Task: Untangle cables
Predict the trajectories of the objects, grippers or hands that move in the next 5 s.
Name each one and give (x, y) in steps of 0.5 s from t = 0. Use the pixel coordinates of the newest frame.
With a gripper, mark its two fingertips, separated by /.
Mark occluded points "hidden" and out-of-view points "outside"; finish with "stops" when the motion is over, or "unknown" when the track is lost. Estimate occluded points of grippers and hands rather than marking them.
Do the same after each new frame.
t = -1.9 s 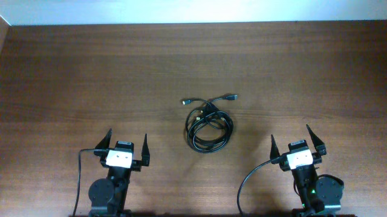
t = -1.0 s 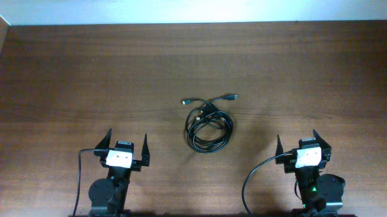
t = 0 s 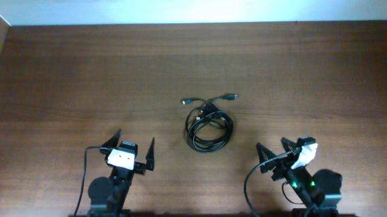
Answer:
black cable with silver USB plug: (207, 124) (207, 124) (207, 124) (207, 124) (207, 124) (207, 124) (207, 124) (207, 125) (207, 125) (209, 125) (204, 112)
robot's left gripper: (121, 131)/(153, 139) (145, 132)/(171, 146) (150, 99)/(181, 105) (165, 88)/(191, 95) (185, 108)/(207, 120) (191, 112)/(210, 121) (202, 120)/(203, 120) (191, 113)/(207, 122) (187, 106)/(203, 115) (194, 112)/(194, 112) (195, 55)/(195, 55)
robot's right gripper: (259, 145)/(281, 140) (265, 137)/(290, 137) (290, 119)/(324, 123) (290, 123)/(324, 125) (290, 124)/(324, 126) (289, 124)/(323, 126) (289, 124)/(323, 125) (289, 124)/(323, 125) (287, 124)/(320, 126) stops

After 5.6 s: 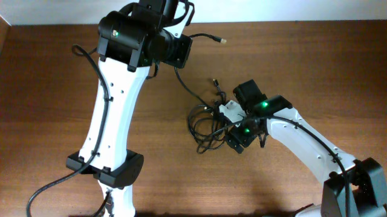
black cable with small plug: (210, 125) (233, 107) (285, 72) (345, 71) (347, 43) (346, 47) (347, 57) stops
black coiled cable: (209, 122) (219, 112) (229, 113) (231, 114) (231, 114) (231, 114) (231, 114) (200, 113) (196, 112) (217, 108) (256, 99)
black cable with silver USB plug: (198, 96) (184, 86) (173, 83) (172, 84) (172, 84) (172, 84) (172, 84) (124, 77) (123, 78) (129, 79) (140, 79)
robot's left gripper: (178, 49)/(178, 49) (159, 42)/(159, 42) (108, 42)/(108, 42) (116, 44)/(116, 44) (116, 43)/(116, 43) (117, 44)/(117, 44) (116, 44)/(116, 44) (33, 23)/(33, 23) (34, 29)/(34, 29) (36, 31)/(36, 31) (39, 32)/(39, 32)
robot's right gripper: (230, 146)/(247, 127) (231, 117)/(231, 117) outside outside outside (324, 53)/(346, 63) (289, 35)/(320, 30) (221, 88)/(241, 72) (208, 120)/(211, 97) (203, 111)/(204, 100) (233, 41)/(233, 41)

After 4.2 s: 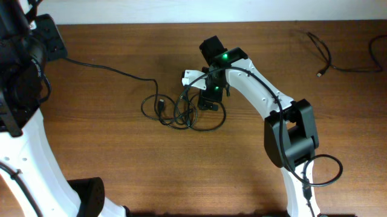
black coiled cable: (195, 112) (235, 104) (275, 95) (298, 93) (301, 99) (305, 105) (305, 105) (307, 107) (311, 109) (314, 112) (310, 97)
black cable with silver USB plug: (123, 79) (134, 79) (145, 79) (163, 82) (187, 87) (211, 93) (212, 93) (211, 94) (212, 95) (213, 96) (171, 77)
robot's left gripper: (36, 31)/(36, 31) (36, 31)/(36, 31) (40, 32)/(40, 32) (39, 31)/(39, 31) (62, 21)/(62, 21) (152, 52)/(152, 52) (192, 52)/(216, 64) (230, 117)/(240, 136) (252, 136)/(258, 160) (255, 142)/(257, 153) (263, 107)/(263, 107)
robot's right gripper: (201, 108)/(204, 84) (205, 108)/(205, 108) (305, 4)/(305, 4) outside outside outside outside outside stops

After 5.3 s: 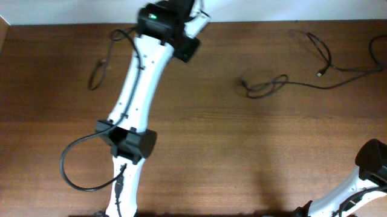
black coiled cable: (305, 83) (331, 93) (345, 85) (365, 117) stops
black cable with silver USB plug: (130, 57) (124, 65) (124, 65) (130, 67) (173, 78) (193, 86) (204, 91) (203, 91) (201, 90) (204, 88) (251, 73)
robot's left gripper: (191, 50)/(191, 50) (183, 51)/(183, 51) (182, 55)/(182, 55) (181, 54)/(181, 54) (221, 49)/(221, 49) (178, 6)/(212, 28) (82, 1)/(130, 11) (83, 5)/(131, 14) (87, 10)/(133, 20) (89, 11)/(136, 21) (94, 12)/(139, 22)
robot's right gripper: outside outside outside outside (347, 31)/(363, 28) (296, 30)/(312, 20) (181, 92)/(185, 67) (192, 101)/(188, 78) (190, 80)/(190, 55) (200, 65)/(200, 65) (266, 44)/(266, 44)

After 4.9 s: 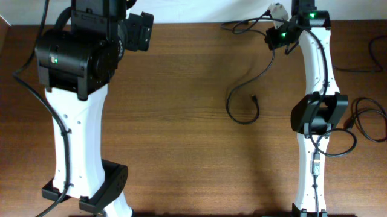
black cable with silver USB plug: (251, 72) (250, 73) (253, 71) (254, 71) (254, 71) (254, 71) (254, 71) (254, 78) (348, 83) (359, 106) (358, 118)
robot's left gripper: (94, 12)/(139, 22) (94, 12)/(139, 23) (96, 12)/(141, 22) (96, 12)/(141, 22) (99, 12)/(143, 23) (99, 15)/(143, 26) (99, 16)/(143, 27) (99, 19)/(144, 31) (113, 16)/(154, 27) stops
robot's right gripper: (266, 39)/(266, 39) (265, 55)/(277, 51) (292, 17)/(321, 4) (299, 26)/(337, 10) (276, 42)/(304, 30) (255, 67)/(277, 60) (261, 69)/(286, 69) (280, 74)/(281, 74) outside outside outside

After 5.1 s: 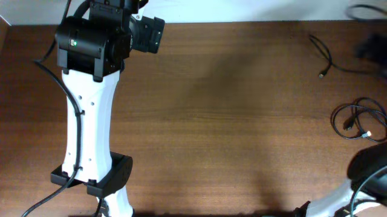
robot's left gripper: (111, 18)/(152, 29) (111, 18)/(152, 30) (110, 20)/(151, 32) (109, 20)/(151, 32) (109, 20)/(151, 32) (108, 16)/(150, 27) (101, 81)/(142, 87) (117, 130)/(149, 135) stops
robot's right gripper: (361, 50)/outside (292, 39)/(331, 23) (289, 47)/(331, 24) (271, 129)/(306, 115) (278, 134)/(311, 126) stops

